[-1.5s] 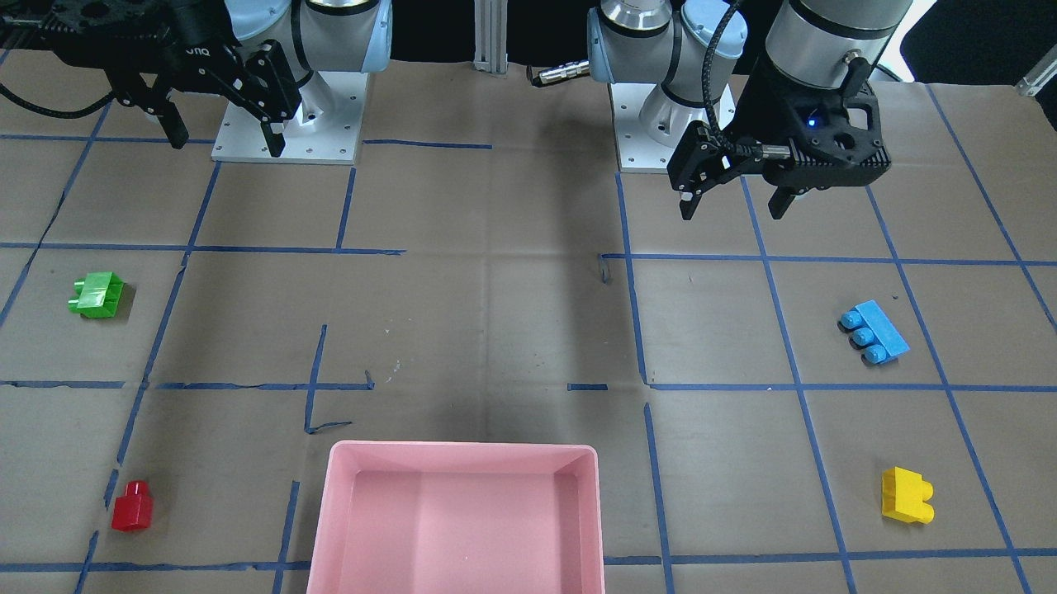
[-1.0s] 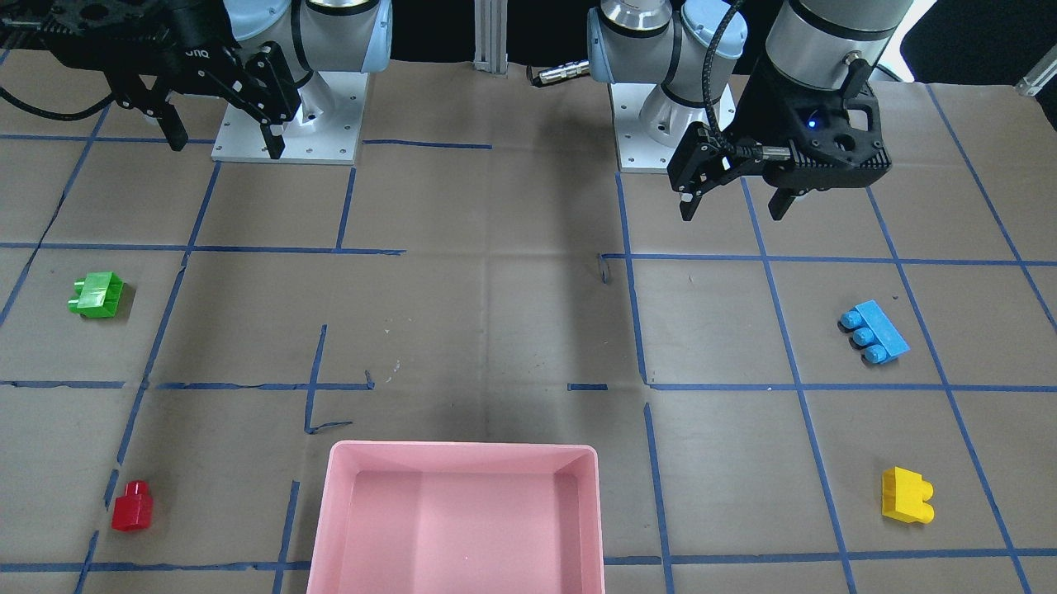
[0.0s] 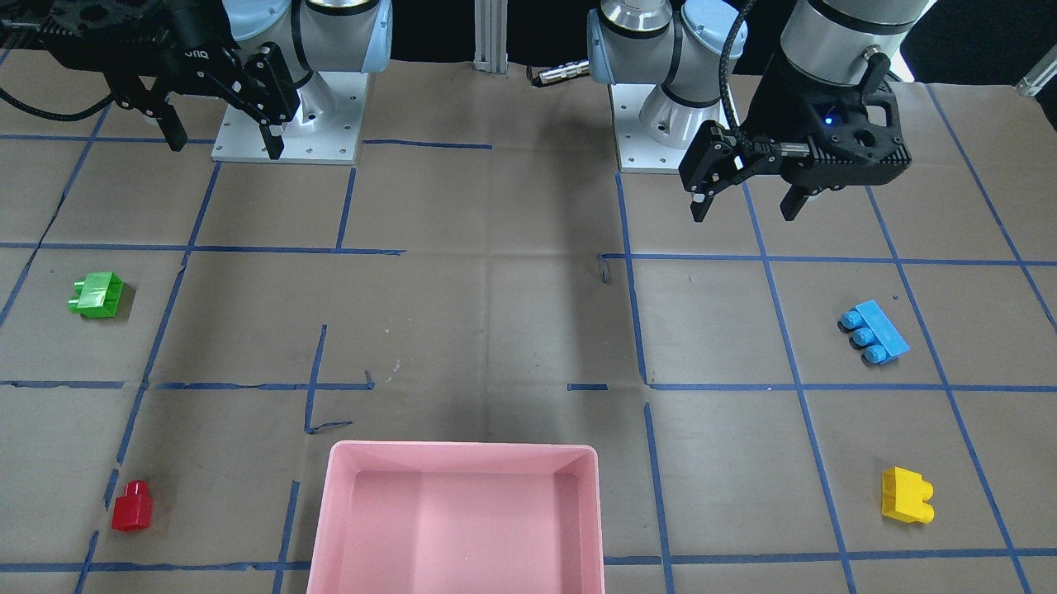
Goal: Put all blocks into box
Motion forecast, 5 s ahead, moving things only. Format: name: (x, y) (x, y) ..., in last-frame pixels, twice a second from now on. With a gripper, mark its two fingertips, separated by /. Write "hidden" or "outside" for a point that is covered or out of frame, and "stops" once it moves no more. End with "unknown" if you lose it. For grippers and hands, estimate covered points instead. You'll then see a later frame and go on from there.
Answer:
robot's left gripper: (782, 218)/(700, 219) (853, 221)/(777, 231) (1010, 207)/(955, 233) (1004, 222)/(962, 249) (947, 271)/(905, 292) (927, 303)/(885, 322) (919, 319)/(878, 337) (907, 335)/(866, 353) (899, 339)/(859, 356) (896, 340)/(858, 356) (886, 341)/(858, 353)
robot's right gripper: (274, 154)/(185, 147) (275, 154)/(186, 147) (281, 154)/(193, 147) (285, 166)/(200, 159) (243, 169)/(153, 171) (178, 150)/(94, 154) (130, 170)/(55, 184) (76, 229)/(1, 240) (77, 251)/(12, 250) (89, 267)/(26, 262) (99, 285)/(40, 281)

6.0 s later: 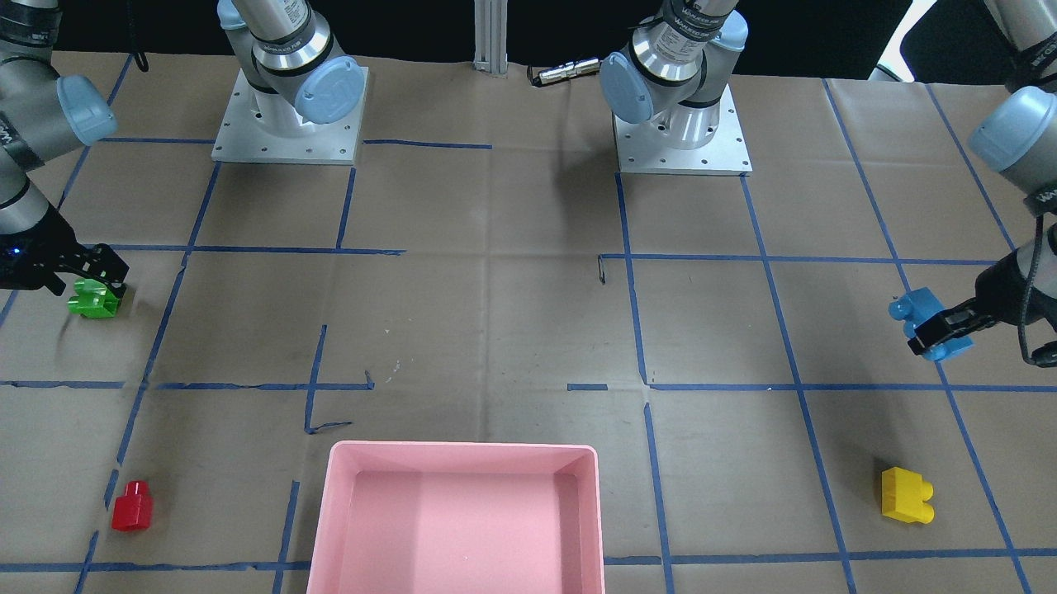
green block: (94, 297) (88, 296) (82, 295) (63, 295) (17, 298) (78, 343) (201, 413) (324, 483) (398, 526) (440, 553) (443, 554)
blue block: (931, 325) (808, 399) (685, 472) (584, 531) (529, 555) (509, 564) stops
robot's left gripper: (945, 339)/(912, 350) (936, 393)/(890, 399) (770, 489)/(716, 493) (596, 559)/(541, 562) (547, 575)/(495, 577) (602, 563)/(515, 569) (759, 526)/(669, 539) (974, 489)/(890, 493) outside/(986, 462) (1016, 505)/(946, 484) (955, 530)/(895, 509)
robot's right gripper: (122, 294)/(66, 292) (123, 295)/(71, 294) (118, 294)/(75, 294) (93, 282)/(53, 282) (27, 277)/outside (28, 314)/outside (136, 370)/(72, 390) (331, 458)/(270, 480) (433, 489)/(370, 508) (438, 496)/(350, 525) (278, 458)/(183, 477)

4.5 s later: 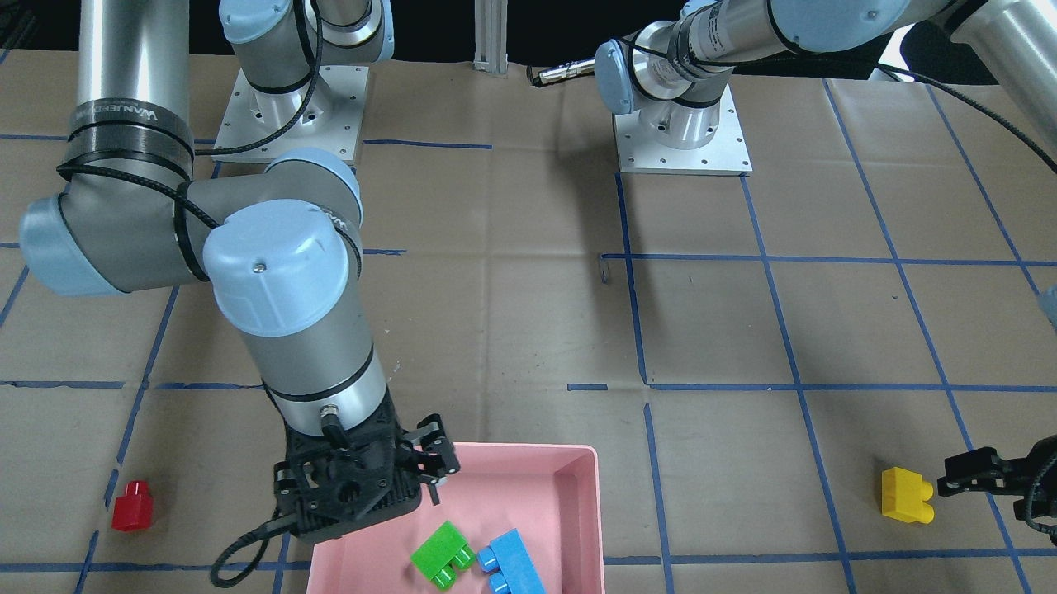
yellow block: (907, 495) (907, 495) (907, 495) (907, 495) (914, 495) (939, 496) (971, 498) (894, 512) (752, 535) (610, 557) (557, 573)
red block: (132, 507) (132, 507) (132, 507) (132, 507) (132, 507) (132, 507) (132, 507) (129, 496) (124, 480) (119, 464) (111, 439)
robot's left gripper: (1013, 509)/(943, 487) (952, 529)/(892, 508) (926, 514)/(873, 493) (927, 507)/(878, 488) (931, 504)/(890, 489) (955, 501)/(914, 487) (1008, 499)/(955, 488) (889, 503)/(834, 504) (656, 513)/(604, 523) (575, 558)/(525, 569) (579, 564)/(510, 582)
robot's right gripper: (433, 496)/(344, 525) (265, 453)/(170, 471) (152, 432)/(69, 444) (169, 467)/(96, 478) (185, 481)/(119, 491) (180, 488)/(122, 497) (168, 500)/(111, 509) (160, 504)/(120, 510) (146, 494)/(118, 499) (137, 446)/(108, 451) (127, 418)/(96, 424)

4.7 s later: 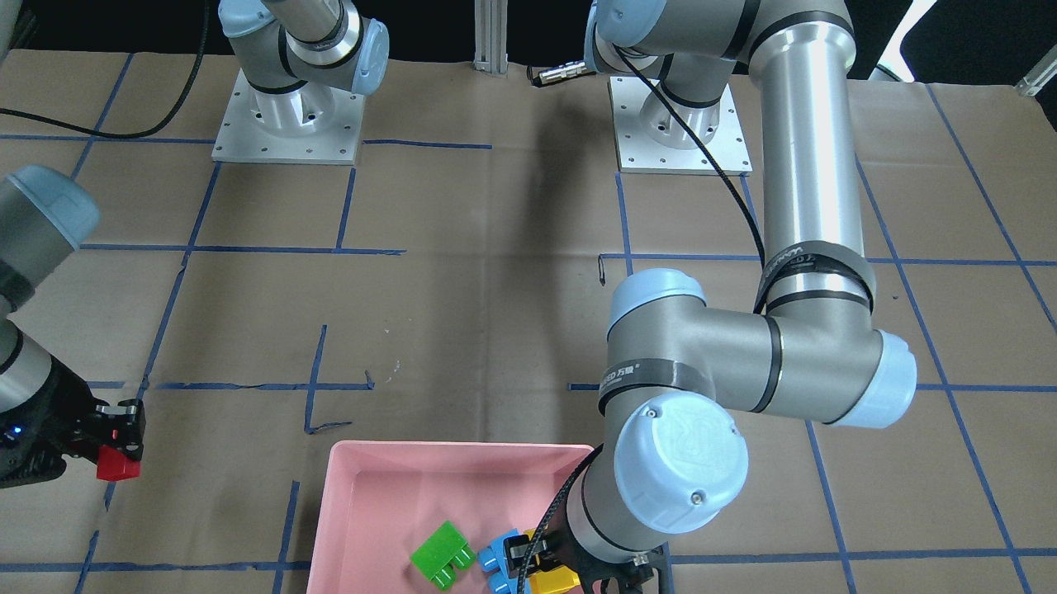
red block: (117, 457) (107, 428) (223, 455) (340, 482) (396, 505) (409, 517) (395, 507) (380, 497) stops
robot's left gripper: (572, 563)/(517, 576) (604, 555)/(523, 573) (725, 440)/(637, 450) (756, 283)/(672, 287) (764, 237)/(682, 241) (754, 241)/(675, 244) (766, 247)/(686, 250) (771, 253)/(690, 256) (764, 254)/(683, 255) stops
robot's right gripper: (134, 428)/(104, 433) (129, 420)/(97, 427) (200, 424)/(169, 427) (363, 463)/(333, 461) (438, 511)/(405, 507) (460, 503)/(381, 497) (421, 447)/(338, 445) (341, 275)/(250, 280) (334, 175)/(250, 180) stops

